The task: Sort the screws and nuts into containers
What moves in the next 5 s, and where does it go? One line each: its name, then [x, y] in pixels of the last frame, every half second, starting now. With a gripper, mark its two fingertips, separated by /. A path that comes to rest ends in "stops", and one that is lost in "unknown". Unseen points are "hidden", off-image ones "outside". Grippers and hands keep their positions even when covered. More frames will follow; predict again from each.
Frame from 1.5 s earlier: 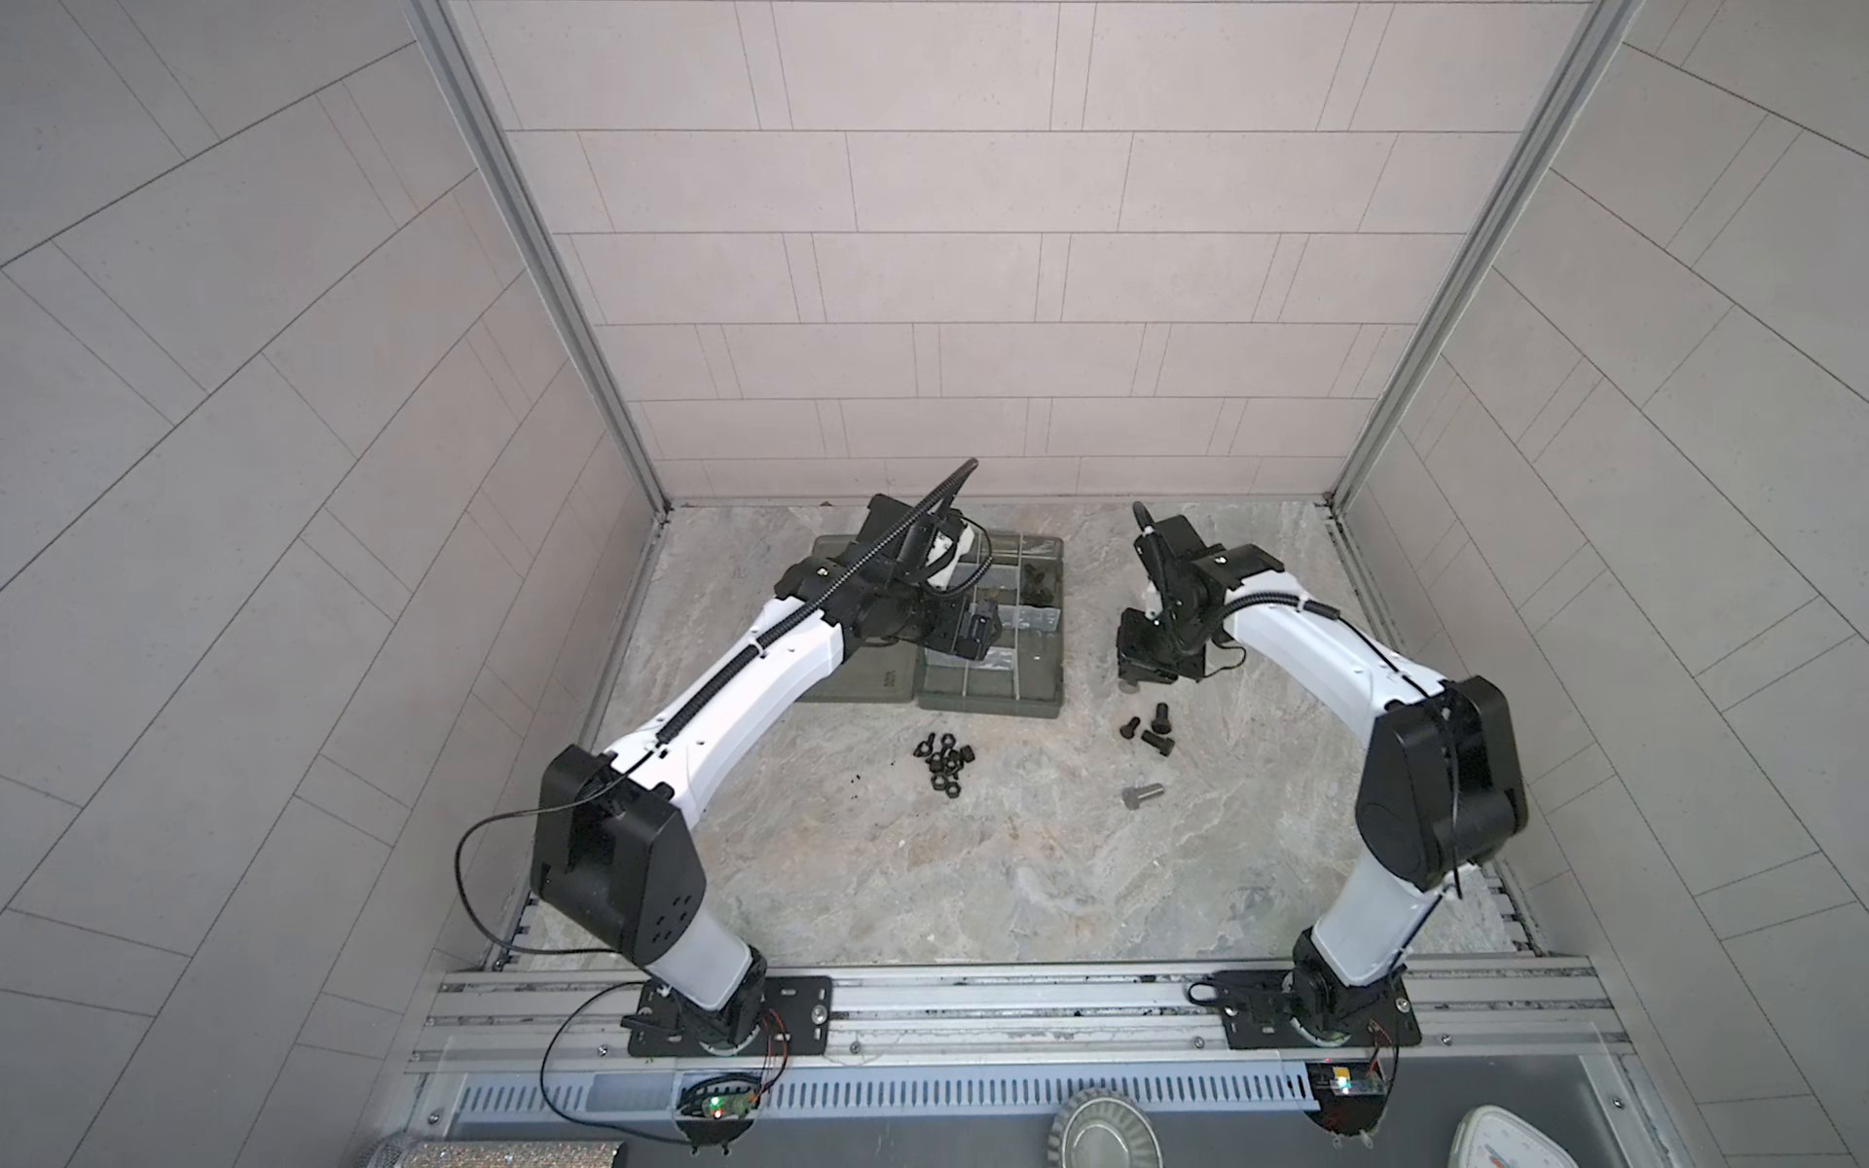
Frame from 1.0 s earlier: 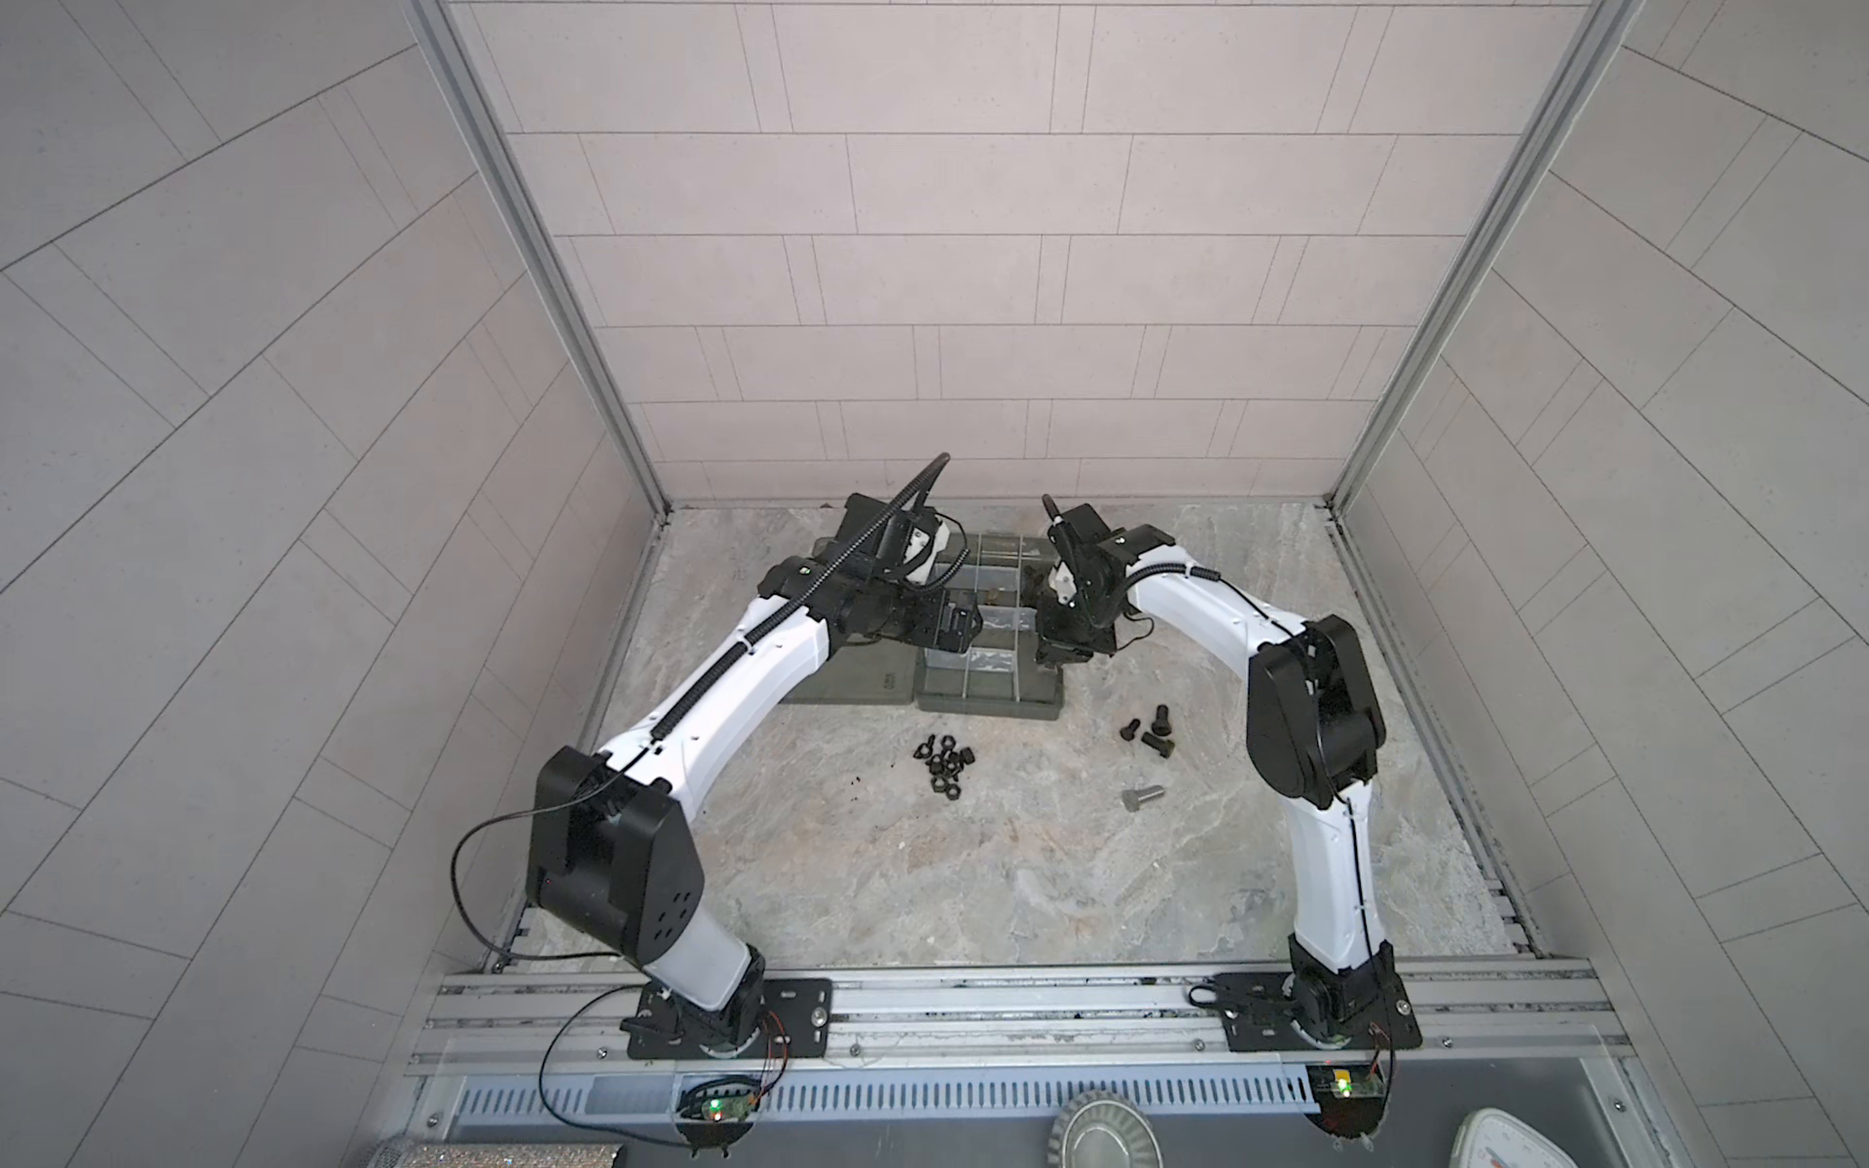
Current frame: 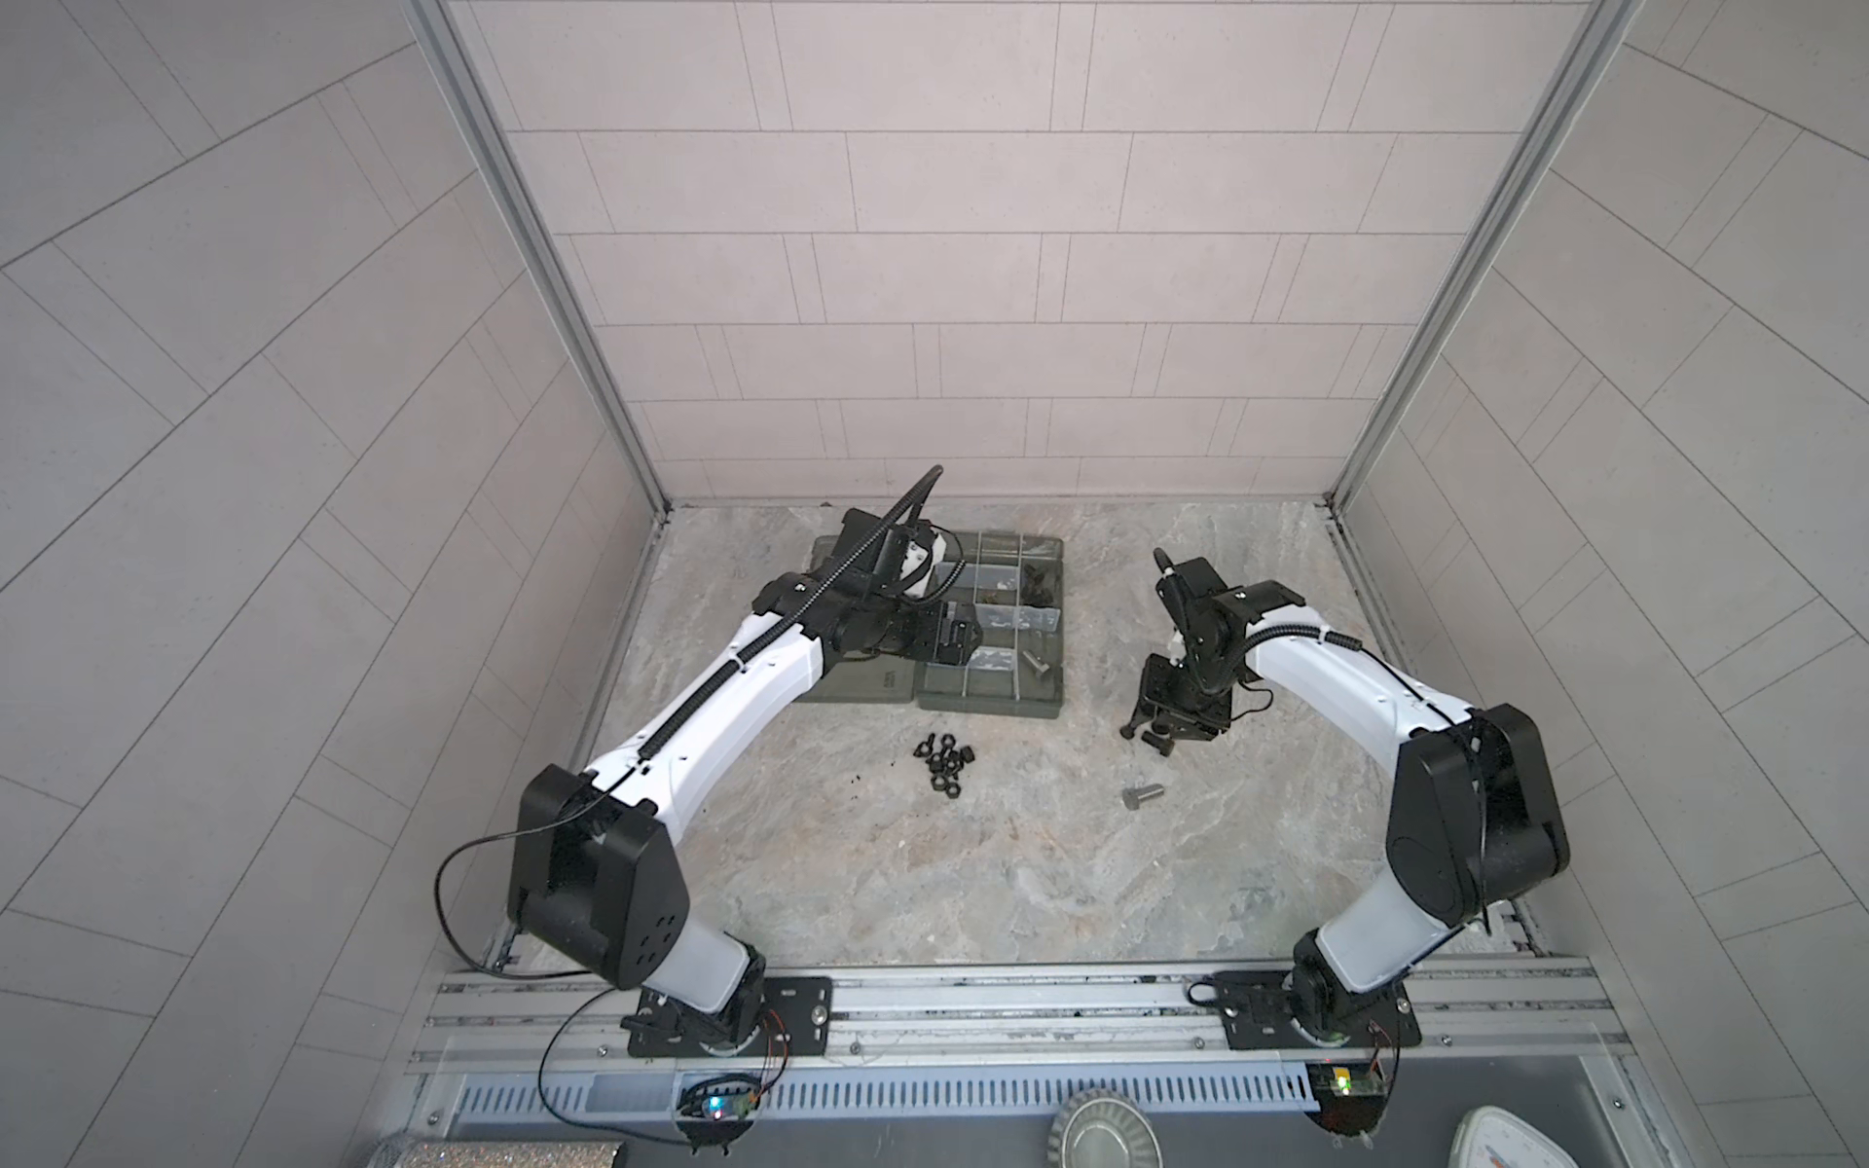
silver bolt: [1142, 794] [1142, 794] [1142, 794] [1142, 794] [1132, 782] [1082, 719] [1041, 668] [1036, 666] [1034, 666] hidden hidden
left gripper: [958, 666]/[978, 642] [953, 702]/[975, 678] [948, 739]/[971, 713] [949, 755]/[972, 727] [953, 752]/[976, 724] [956, 732]/[977, 706] [955, 712]/[975, 689] [938, 698]/[959, 675] [960, 678]/[982, 655] [991, 671]/[1013, 647] [1012, 674]/[1032, 651]
right gripper: [1136, 721]/[1157, 739] [1132, 742]/[1154, 762] [1129, 763]/[1152, 785] [1127, 777]/[1147, 795] [1119, 773]/[1133, 785] [1076, 710]/[1089, 722] [1042, 656]/[1055, 669] [1040, 638]/[1056, 654] [1105, 661]/[1124, 678] [1148, 687]/[1169, 703] [1149, 698]/[1170, 710]

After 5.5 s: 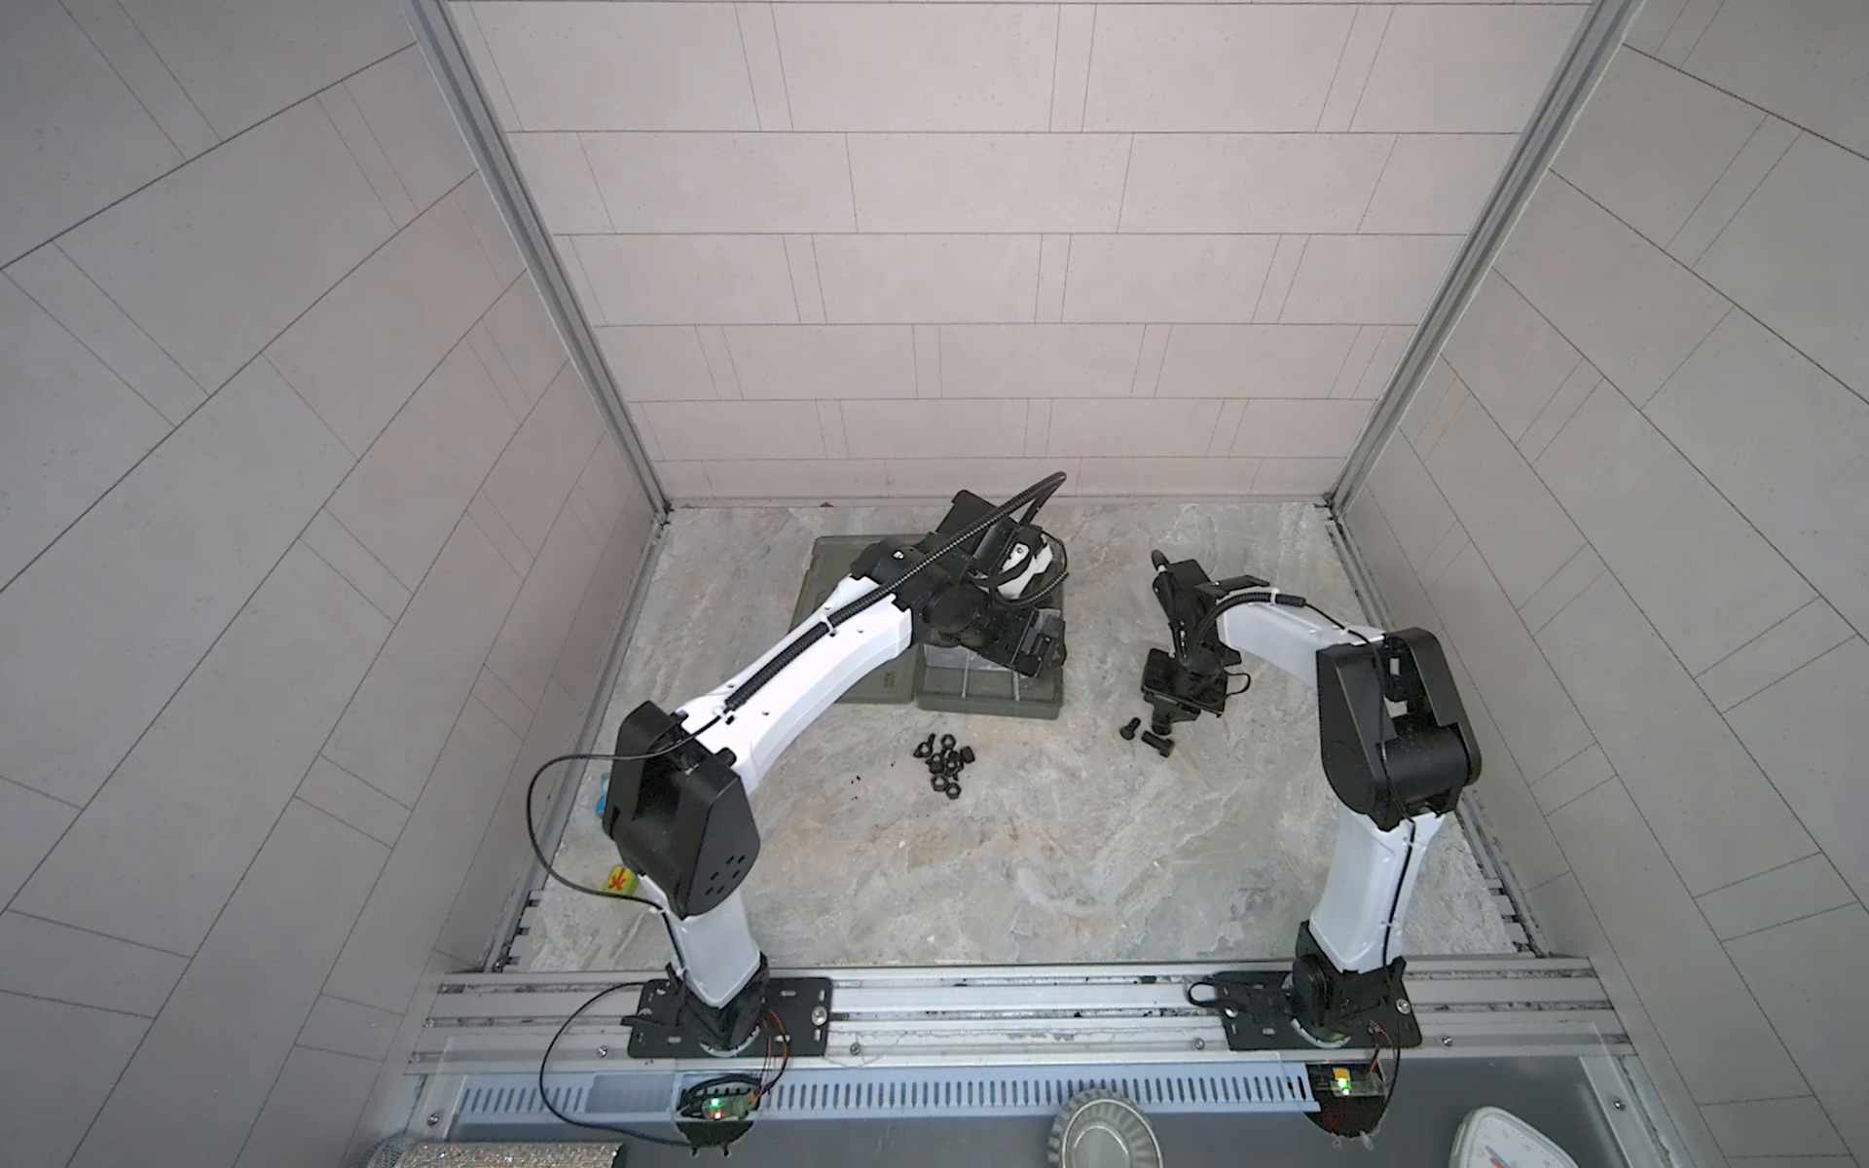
black bolt: [1159, 718] [1127, 622] [1069, 589] [1044, 580] [1041, 587] [1040, 590] [1040, 590] [1040, 590] [1040, 590] [1040, 590] hidden
black bolt: [1157, 742] [1157, 742] [1157, 742] [1157, 742] [1157, 742] [1157, 742] [1157, 742] [1158, 743] [1159, 748] [1147, 735] [1085, 646]
left gripper: [1034, 677]/[1051, 654] [996, 660]/[1016, 639] [990, 656]/[1010, 635] [987, 651]/[1008, 630] [987, 645]/[1008, 624] [1007, 677]/[1027, 656] [1030, 719]/[1052, 698] [1013, 724]/[1035, 700] [1004, 730]/[1024, 707] [994, 734]/[1014, 711] [983, 725]/[1003, 702]
right gripper: [1151, 710]/[1171, 718] [1121, 610]/[1136, 622] [1063, 577]/[1078, 591] [1057, 573]/[1072, 587] [1086, 589]/[1101, 602] [1143, 677]/[1158, 692] [1148, 725]/[1166, 738] [1140, 731]/[1161, 742] [1143, 737]/[1163, 743] [1133, 727]/[1153, 727] [1072, 637]/[1091, 639]

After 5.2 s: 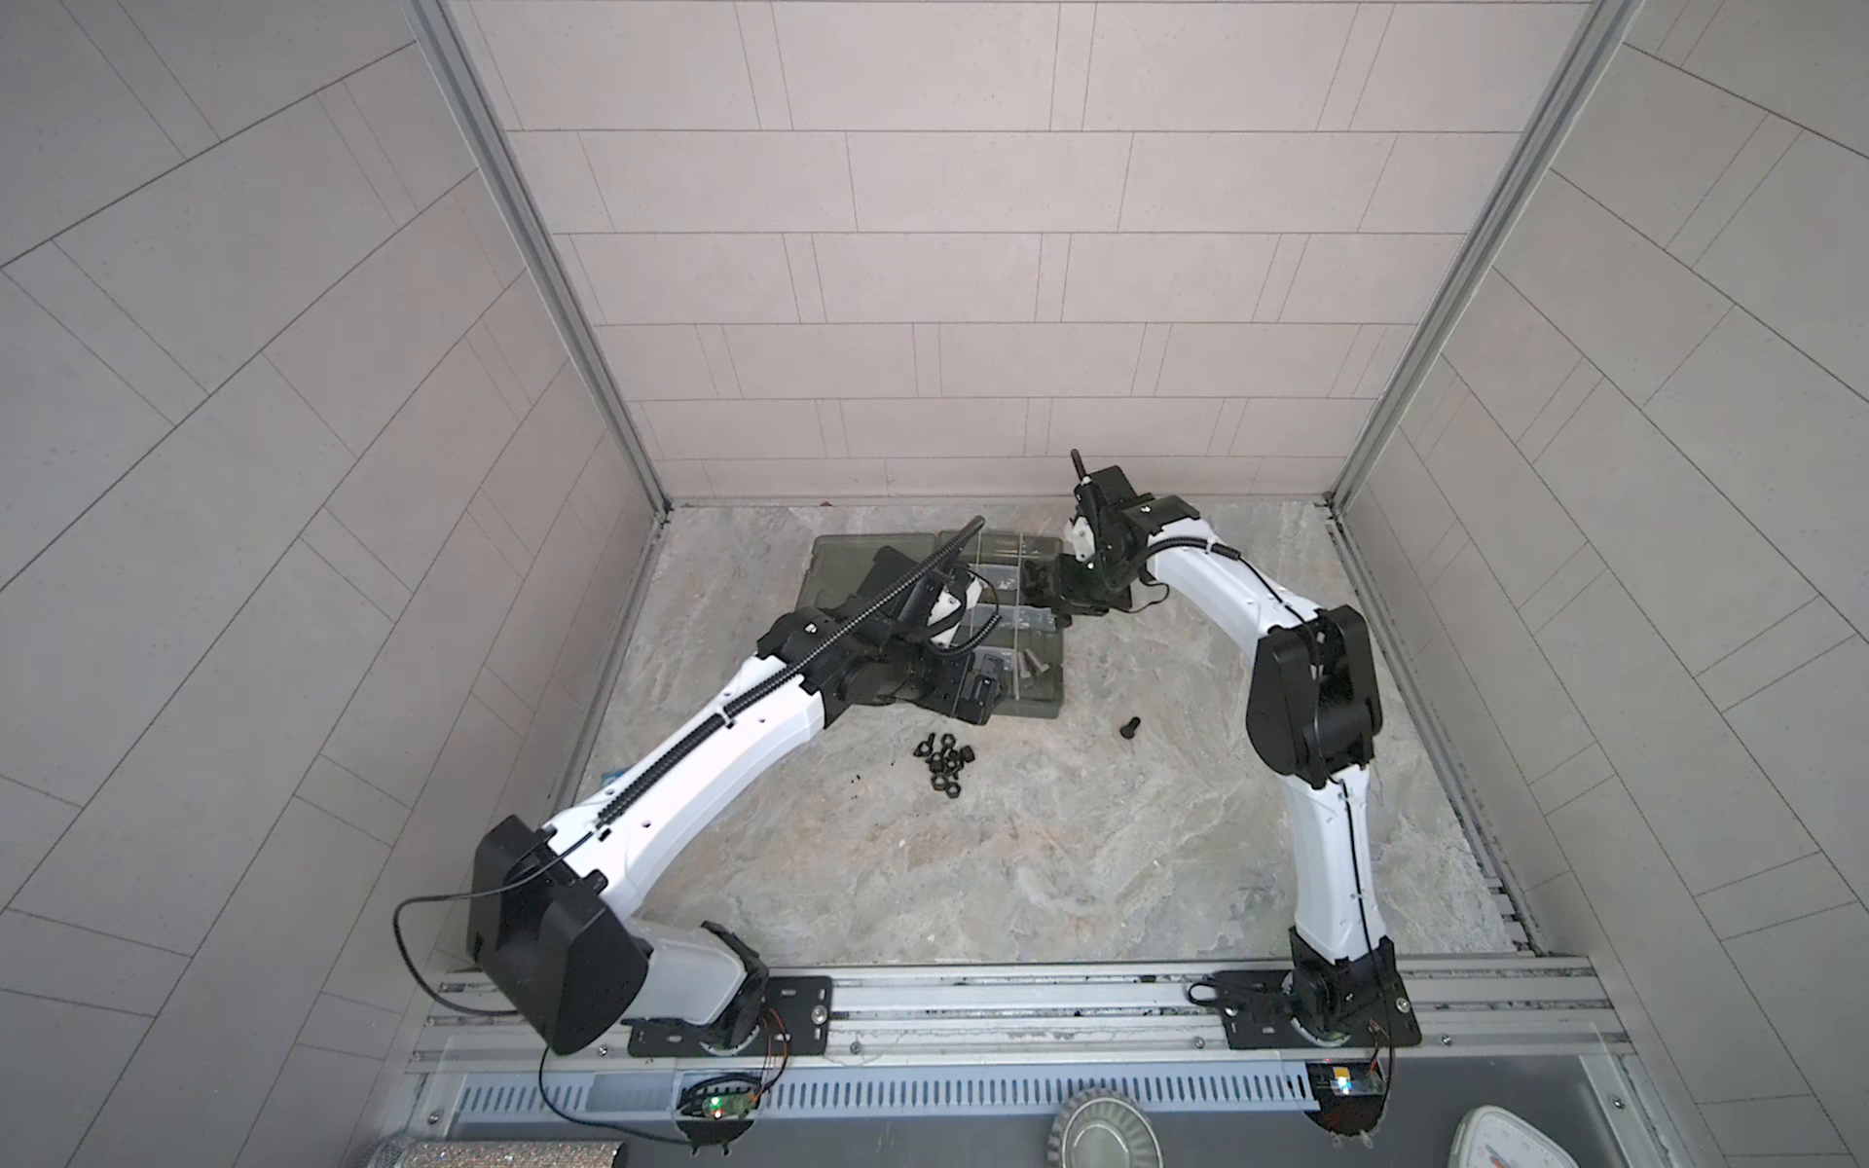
short black bolt: [1130, 727] [1130, 727] [1130, 727] [1130, 727] [1130, 727] [1130, 727] [1130, 727] [1130, 727] [1130, 728] [1129, 727] [1112, 683]
left gripper: [978, 721]/[999, 698] [958, 703]/[979, 679] [951, 685]/[971, 662] [958, 684]/[978, 661] [959, 705]/[980, 680] [961, 726]/[981, 700] [955, 730]/[977, 704] [955, 726]/[977, 702] stops
right gripper: [1048, 602]/[1066, 604] [1032, 569]/[1052, 579] [1040, 569]/[1059, 583] [1058, 579]/[1075, 591] [1089, 639]/[1107, 653] [1121, 700]/[1138, 715] [1124, 715]/[1143, 728] [1119, 715]/[1140, 725] [1120, 719]/[1139, 726] [1121, 720]/[1138, 723] [1104, 674]/[1121, 677]

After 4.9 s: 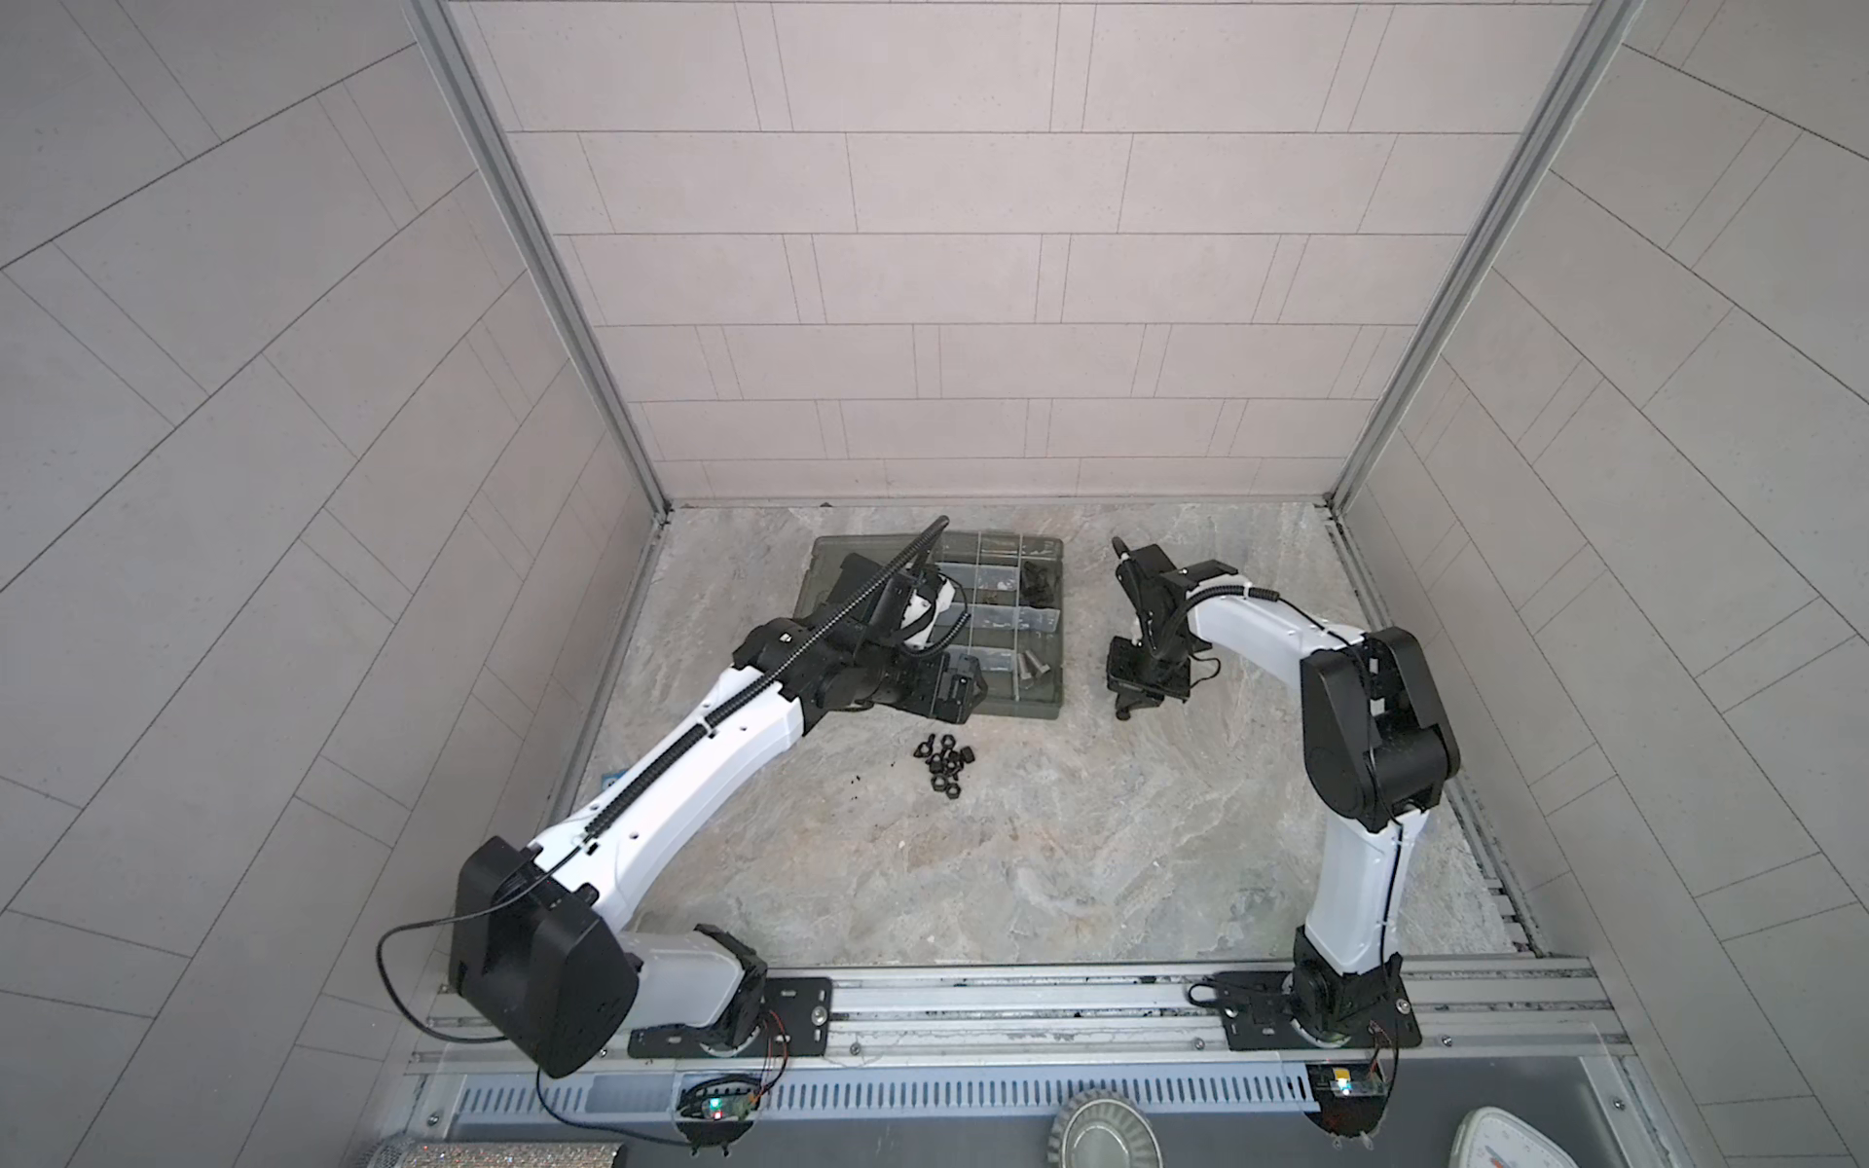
short black bolt: [1124, 707] [1068, 604] [1042, 582] stops
left gripper: [961, 721]/[984, 698] [952, 691]/[973, 668] [939, 673]/[960, 650] [933, 673]/[954, 654] [929, 710]/[949, 696] [926, 734]/[949, 723] [911, 745]/[932, 736] stops
right gripper: [1116, 698]/[1133, 701] [1062, 596]/[1078, 603] [1037, 572]/[1055, 585] [1045, 585]/[1065, 600] [1076, 653]/[1093, 665] [1122, 721]/[1142, 739] [1139, 738]/[1160, 758] [1117, 733]/[1143, 753] stops

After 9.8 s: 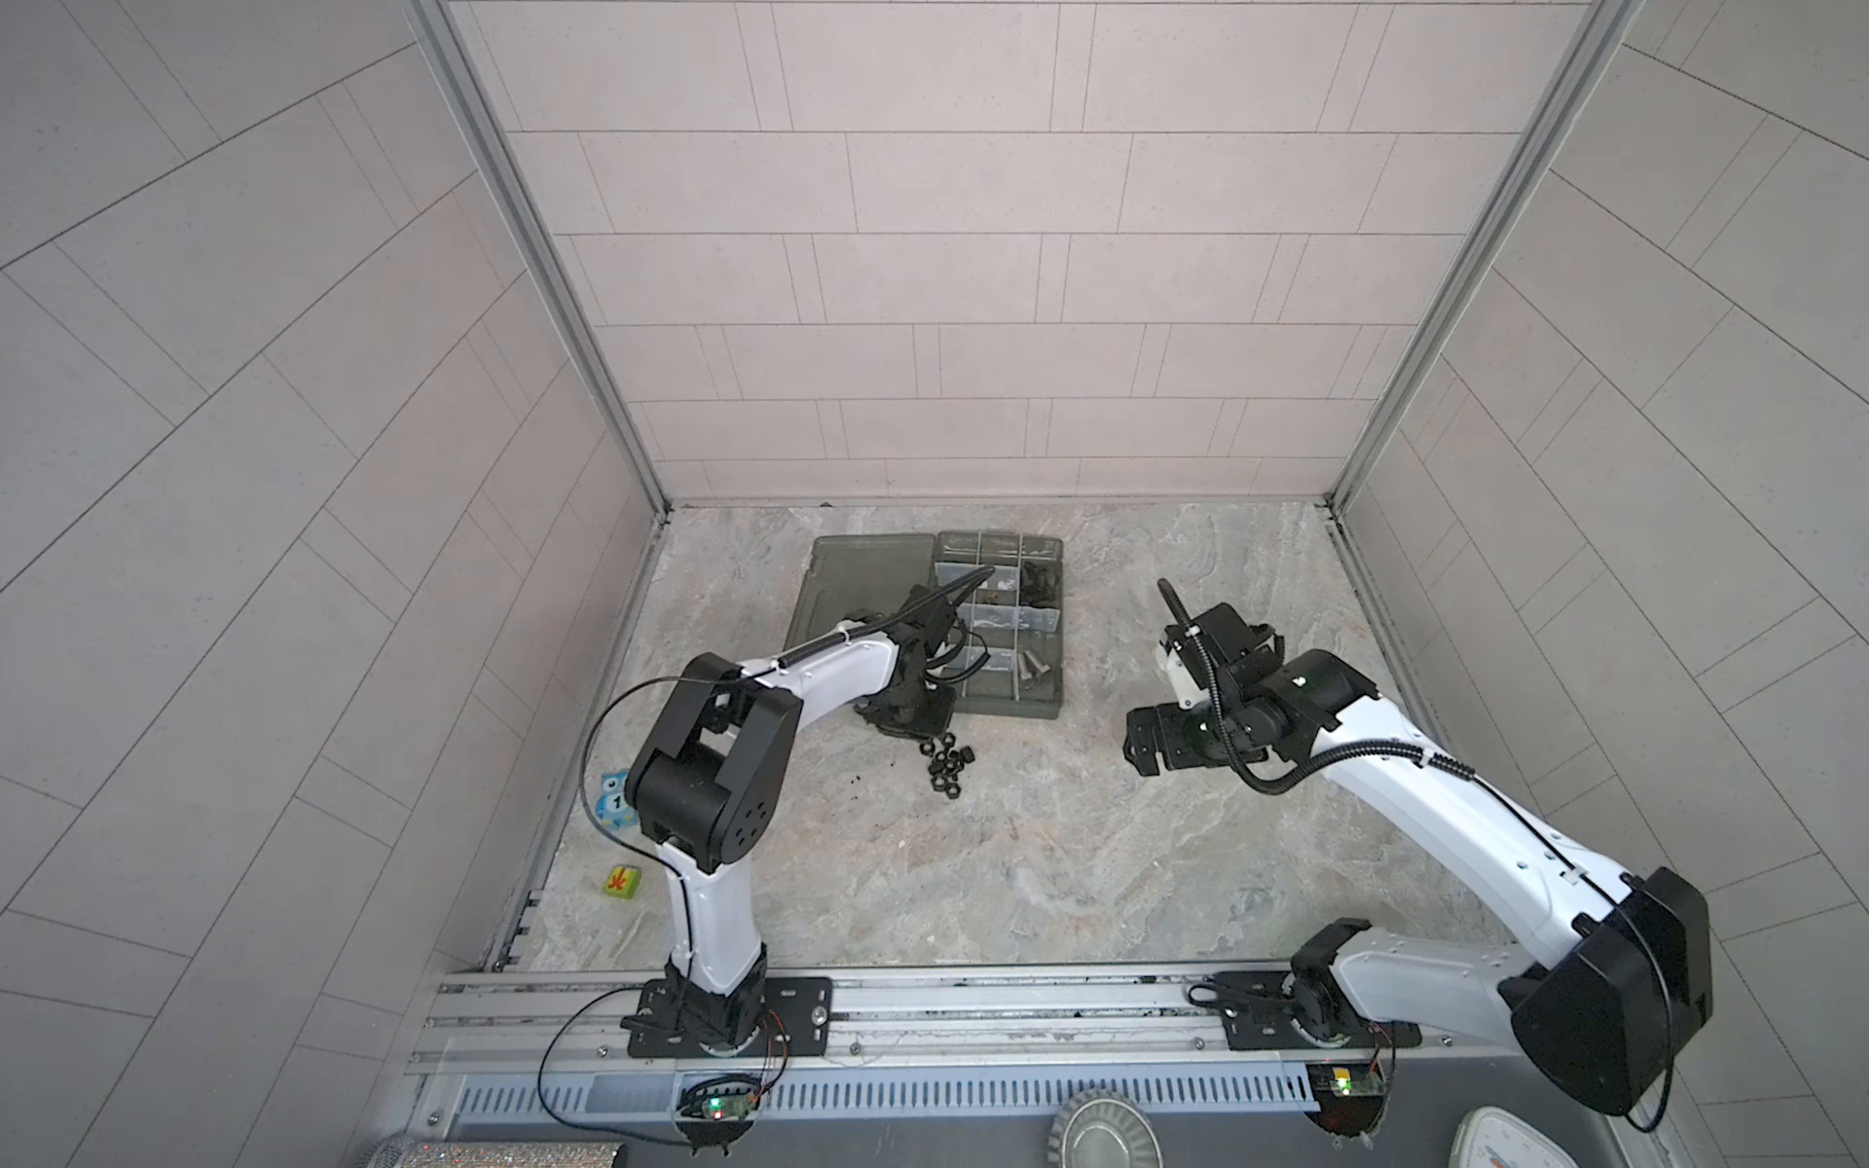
black nut: [926, 748] [924, 746] [926, 735] [934, 710] [942, 685] [946, 680] [946, 680] hidden hidden hidden hidden
left gripper: [917, 739]/[937, 733] [915, 739]/[936, 733] [918, 729]/[938, 724] [927, 706]/[945, 701] [936, 682]/[953, 679] [940, 666]/[964, 660] [927, 677]/[950, 669] [927, 729]/[950, 718] [933, 749]/[956, 740] stops

